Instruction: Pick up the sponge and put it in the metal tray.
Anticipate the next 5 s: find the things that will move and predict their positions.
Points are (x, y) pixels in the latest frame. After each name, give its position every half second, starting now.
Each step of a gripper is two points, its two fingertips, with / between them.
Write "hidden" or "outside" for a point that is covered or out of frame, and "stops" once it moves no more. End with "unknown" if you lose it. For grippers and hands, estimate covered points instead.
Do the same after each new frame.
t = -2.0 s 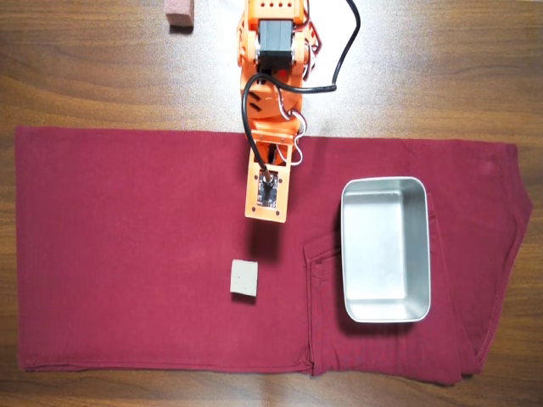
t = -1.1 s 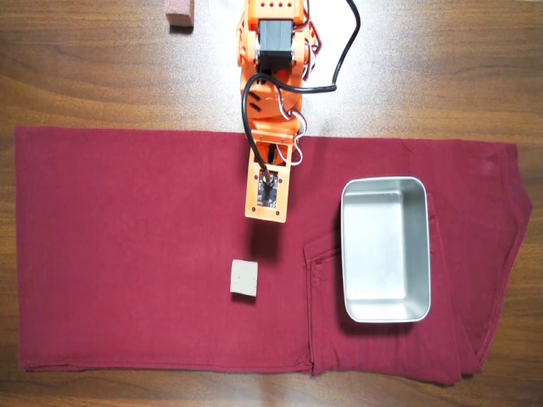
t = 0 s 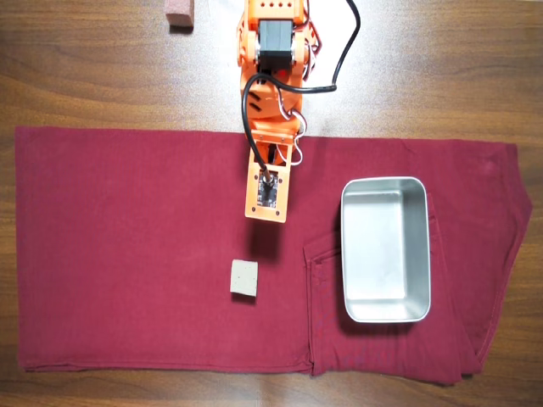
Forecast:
beige sponge: (244, 278) (244, 278) (244, 278) (244, 278) hidden hidden (407, 258) (367, 273) (362, 270) stops
orange robot gripper: (265, 200)/(271, 201) (266, 200)/(273, 201) (221, 237)/(289, 240) (217, 275)/(280, 278) (232, 284)/(285, 290) (236, 298)/(262, 301) (393, 261)/(423, 253) (386, 261)/(440, 244) (327, 324)/(337, 323) (269, 229)/(277, 229) (270, 202)/(277, 202)

